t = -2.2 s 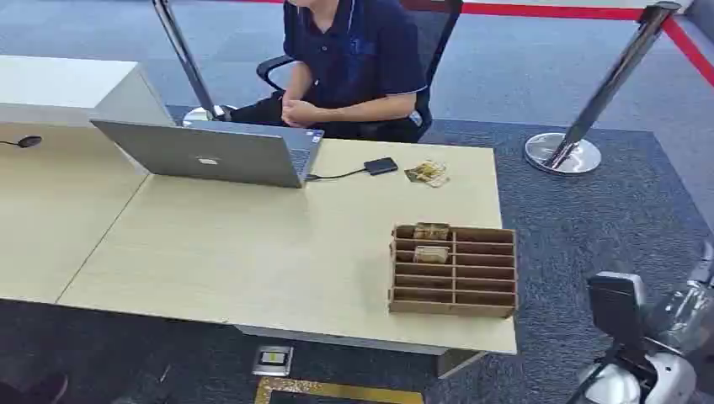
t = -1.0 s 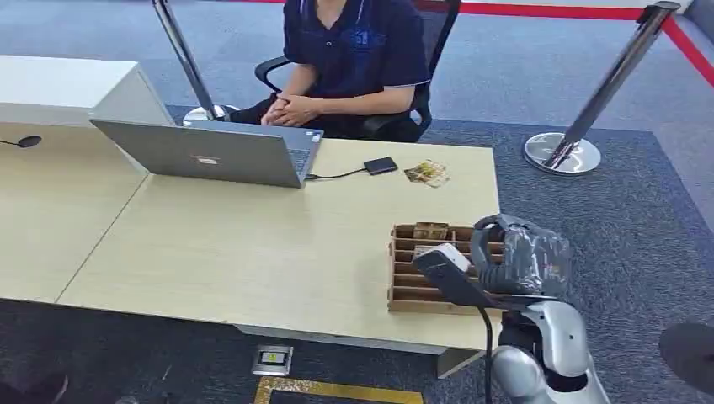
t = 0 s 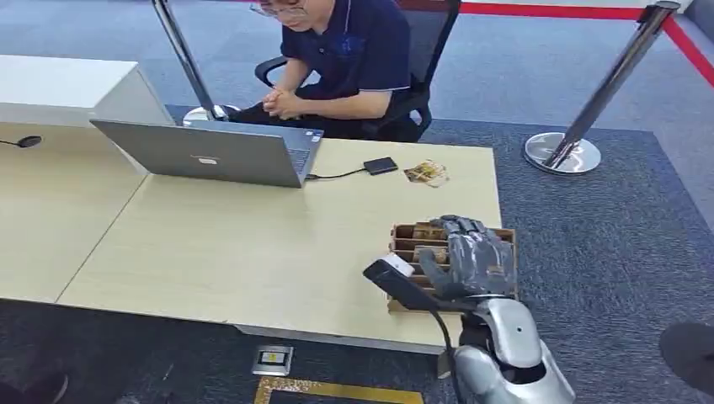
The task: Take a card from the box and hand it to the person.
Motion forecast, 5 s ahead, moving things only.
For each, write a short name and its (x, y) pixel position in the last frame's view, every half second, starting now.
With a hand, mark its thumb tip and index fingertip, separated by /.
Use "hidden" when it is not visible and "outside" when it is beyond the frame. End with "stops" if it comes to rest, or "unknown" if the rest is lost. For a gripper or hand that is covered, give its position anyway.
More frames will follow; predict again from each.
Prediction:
five-fingered robot hand: (424, 252)/(430, 224) (416, 254)/(421, 228) (414, 255)/(421, 231) (417, 253)/(423, 233) (418, 254)/(424, 235) (422, 254)/(429, 238) (425, 251)/(430, 242) (426, 252)/(431, 241) (430, 252)/(434, 238) (425, 252)/(430, 238) (427, 255)/(431, 243)
human hand on the left: (277, 92)/(271, 110) (272, 97)/(266, 115) (274, 102)/(270, 120) (263, 110)/(252, 123) (267, 123)/(254, 133) (265, 124)/(252, 134) (266, 124)/(252, 135) (266, 124)/(252, 135) (267, 124)/(253, 135) (266, 121)/(253, 133) (261, 107)/(252, 123)
human hand on the right: (274, 90)/(263, 104) (269, 95)/(260, 108) (269, 102)/(262, 116) (260, 111)/(251, 121) (274, 127)/(264, 136) (270, 127)/(260, 137) (271, 127)/(260, 137) (270, 127)/(260, 137) (270, 126)/(259, 136) (270, 123)/(259, 133) (258, 106)/(249, 118)

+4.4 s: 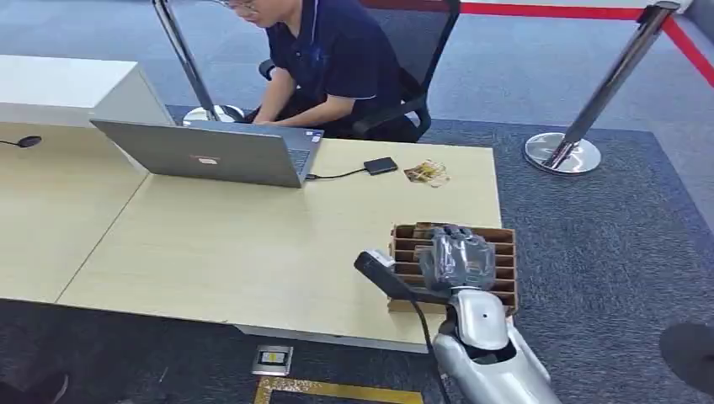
gold patterned card: (431, 256) (431, 256) (431, 256) (431, 257) (432, 257) (431, 253) (430, 241) (424, 194) (388, 161) (404, 153) (420, 145)
five-fingered robot hand: (425, 252)/(430, 238) (426, 254)/(431, 243) (427, 256)/(432, 246) (427, 258)/(432, 248) (427, 259)/(432, 250) (426, 256)/(431, 247) (424, 244)/(428, 235) (424, 198)/(427, 188) (387, 164)/(390, 153) (398, 178)/(411, 147) (409, 192)/(431, 141)
human hand on the left: (267, 123)/(253, 134) (262, 109)/(252, 124) (265, 100)/(260, 118) (280, 98)/(281, 117) (295, 97)/(303, 116) (304, 100)/(312, 118) (305, 110)/(303, 125) (307, 108)/(314, 121) (330, 113)/(334, 121) stops
human hand on the right: (271, 125)/(260, 135) (260, 108)/(250, 120) (259, 97)/(251, 110) (274, 95)/(267, 108) (288, 93)/(284, 106) (296, 97)/(293, 109) (296, 110)/(293, 121) (311, 113)/(310, 124) (399, 152)/(406, 164) (405, 146)/(418, 157) (411, 141)/(429, 149)

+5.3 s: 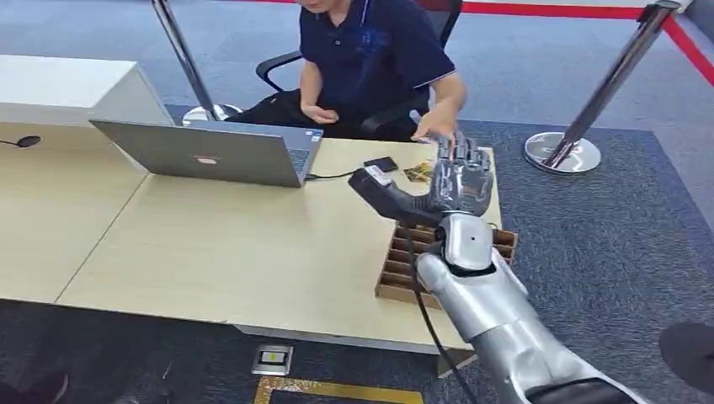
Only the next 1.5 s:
gold patterned card: (430, 141) (426, 176) stops
five-fingered robot hand: (415, 200)/(443, 137) (573, 254)/(633, 182) outside outside
human hand on the left: (332, 113)/(336, 121) (316, 111)/(317, 119) (271, 113)/(261, 119) (284, 125)/(273, 133)
human hand on the right: (414, 137)/(436, 145) (389, 156)/(413, 166) (298, 102)/(299, 113) (296, 110)/(297, 122)

